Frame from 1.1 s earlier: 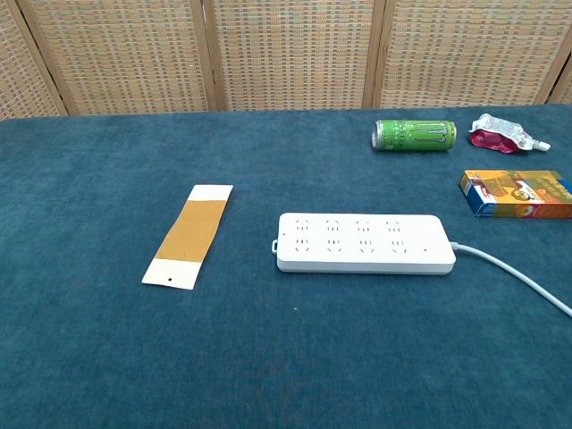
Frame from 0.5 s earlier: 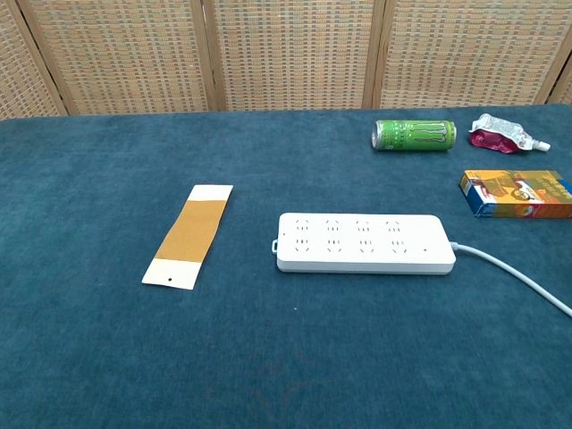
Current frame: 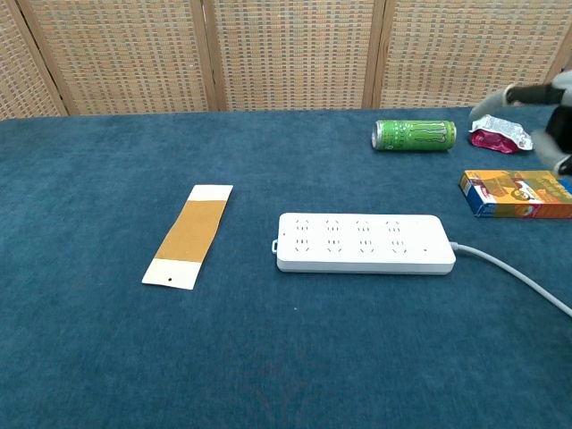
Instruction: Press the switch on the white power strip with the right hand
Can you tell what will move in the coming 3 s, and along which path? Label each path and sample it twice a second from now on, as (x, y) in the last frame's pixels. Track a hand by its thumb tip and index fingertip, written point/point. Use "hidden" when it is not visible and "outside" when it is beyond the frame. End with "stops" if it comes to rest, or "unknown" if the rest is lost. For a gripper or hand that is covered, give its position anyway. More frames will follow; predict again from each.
five-fingered robot hand: (536, 133)/(472, 117) (475, 192)/(439, 206) (452, 211)/(421, 226) (446, 220)/(418, 236) (444, 207)/(416, 224) (492, 165)/(460, 144) (567, 136)/(532, 55)

